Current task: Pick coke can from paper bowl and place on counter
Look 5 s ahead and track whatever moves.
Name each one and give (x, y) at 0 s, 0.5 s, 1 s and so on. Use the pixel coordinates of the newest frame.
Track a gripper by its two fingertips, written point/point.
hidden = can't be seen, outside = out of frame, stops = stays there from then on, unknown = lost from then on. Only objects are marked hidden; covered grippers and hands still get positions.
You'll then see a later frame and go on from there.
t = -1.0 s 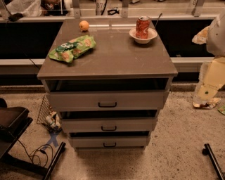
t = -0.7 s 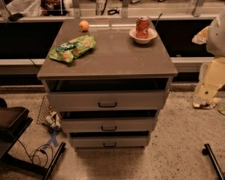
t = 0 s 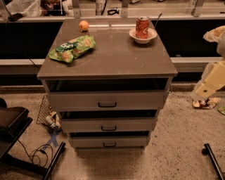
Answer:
robot gripper: (194, 97)/(204, 37) (180, 74)/(205, 26) (166, 52)/(200, 16) (165, 45)/(204, 10) (162, 43)/(201, 10) (154, 30)/(188, 9) (148, 22)/(181, 6) (139, 21)/(171, 7) (132, 21)/(163, 9) (129, 25)/(157, 15) (130, 26)/(151, 18)

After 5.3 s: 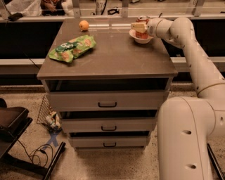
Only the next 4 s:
red coke can: (142, 27) (140, 28) (141, 23) (143, 19) (146, 23) (149, 27) (143, 39) (137, 47) (134, 50)
robot gripper: (131, 26)/(147, 19) (131, 26)/(140, 21) (132, 20)/(139, 17) (134, 15)/(140, 12) (136, 19)/(143, 15) (138, 22)/(145, 18) (132, 37)/(139, 31) (126, 45)/(133, 39) (123, 47)/(130, 42)

